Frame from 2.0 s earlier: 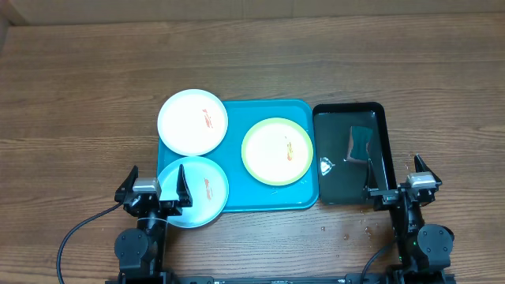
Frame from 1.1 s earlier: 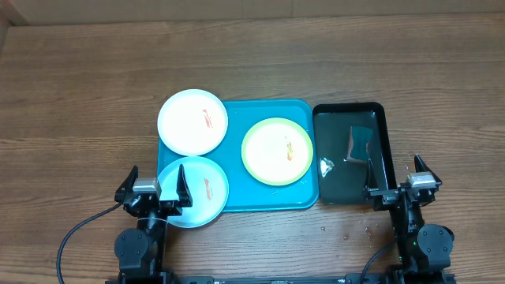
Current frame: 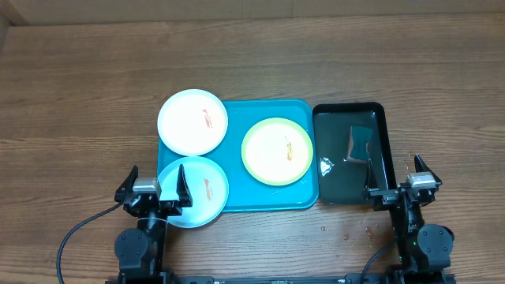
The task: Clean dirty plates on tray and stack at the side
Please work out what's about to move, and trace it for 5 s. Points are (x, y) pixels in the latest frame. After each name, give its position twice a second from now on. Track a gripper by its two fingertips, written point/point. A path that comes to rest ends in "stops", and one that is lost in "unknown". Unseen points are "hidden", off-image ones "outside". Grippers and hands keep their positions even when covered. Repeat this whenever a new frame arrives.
robot's left gripper: (138, 167)/(180, 166) (138, 167)/(180, 166) (145, 168)/(182, 164) (142, 159)/(182, 159) (148, 142)/(190, 132) (187, 147)/(208, 142) (222, 149)/(240, 146) (229, 152)/(245, 150) (231, 151)/(246, 149) (232, 145)/(247, 144) (237, 150)/(246, 149)
robot's right gripper: (370, 161)/(414, 157) (370, 161)/(414, 157) (364, 162)/(400, 159) (374, 155)/(413, 151) (365, 123)/(407, 132) (365, 133)/(398, 141) (359, 131)/(385, 137) (349, 143)/(371, 147) (350, 145)/(367, 148) (356, 147)/(363, 149) (356, 148)/(363, 149)

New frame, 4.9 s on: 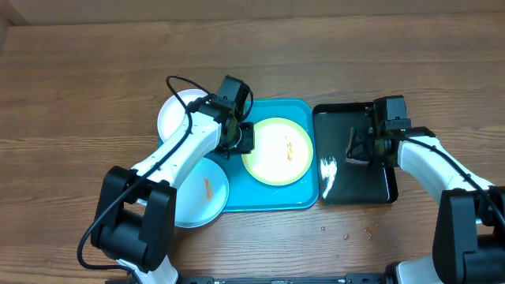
green sponge: (360, 146) (360, 147) (360, 148) (360, 148) (361, 155) (360, 160) (360, 160) (359, 161) stops
robot's right gripper: (356, 148)/(363, 149) (357, 150)/(363, 151) (359, 152)/(361, 152) (353, 147)/(367, 149) (359, 156)/(359, 156) (350, 157)/(366, 159) (347, 156)/(369, 158) (354, 158)/(366, 159) (353, 161)/(365, 162) (357, 171)/(363, 172) (353, 165)/(367, 166)

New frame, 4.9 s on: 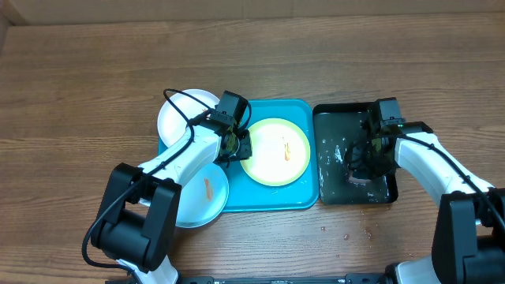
green sponge: (361, 165) (361, 164) (363, 164) (353, 158) (351, 163) (350, 163) (350, 163) (350, 166) (352, 151) (352, 153) (355, 148)
robot's left gripper: (233, 153)/(244, 151) (233, 153)/(244, 151) (238, 152)/(238, 152) (233, 155)/(233, 155) stops
robot's right gripper: (351, 165)/(368, 167) (356, 165)/(365, 166) (361, 164)/(362, 164) (352, 158)/(352, 158) (352, 159)/(353, 159) (341, 160)/(362, 159) (342, 168)/(357, 167) (351, 169)/(351, 169) (351, 153)/(351, 153) (353, 155)/(353, 155) (357, 141)/(358, 141)

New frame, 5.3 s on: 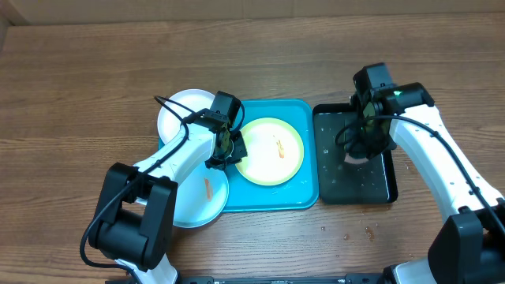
green sponge: (357, 145) (341, 115) (286, 126) (289, 138) (282, 143) (270, 146) (270, 148) (302, 151) (335, 153) (359, 155) (358, 155)
robot's right gripper: (357, 148)/(358, 148) (344, 118)/(344, 118) (291, 128)/(291, 128) (291, 138)/(291, 138) (286, 143)/(286, 143) (267, 152)/(267, 152) (271, 143)/(271, 143) (352, 134)/(352, 134) (354, 158)/(365, 158) (360, 127)/(393, 132) (398, 116)/(435, 130)

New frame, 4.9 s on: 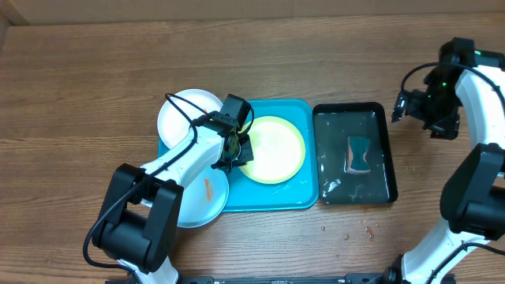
yellow plate: (271, 150) (267, 149) (266, 117) (317, 125) (346, 133) (355, 130) (364, 128) (359, 135) (294, 125) (190, 95) (161, 115)
robot's left gripper: (237, 160)/(239, 159) (231, 150)/(231, 150) (231, 119)/(231, 119) (279, 120)/(279, 120) (306, 123)/(307, 123) (343, 117)/(343, 117) (348, 117)/(348, 117) (333, 125)/(333, 125) (278, 111)/(278, 111) (153, 113)/(153, 113) (71, 154)/(71, 154)
robot's right gripper: (394, 122)/(431, 135) (401, 102)/(437, 116) stops

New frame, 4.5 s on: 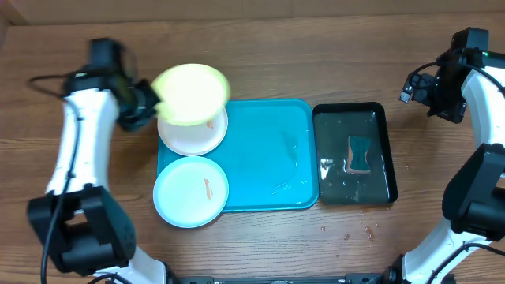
yellow plate: (190, 95) (161, 115) (132, 135) (109, 151) stops
white plate: (193, 122) (193, 122) (193, 122) (193, 122) (193, 122) (193, 122) (193, 122) (199, 122) (219, 124) (255, 141) (271, 151)
robot's left gripper: (153, 113)/(153, 113) (71, 154)/(71, 154) (85, 179)/(86, 177) (97, 138)/(104, 129) (151, 120)/(159, 116) (152, 129)/(161, 125) (157, 132)/(163, 130) (162, 131)/(162, 131) (188, 136)/(188, 136) (223, 146)/(224, 146) (237, 154)/(237, 154)

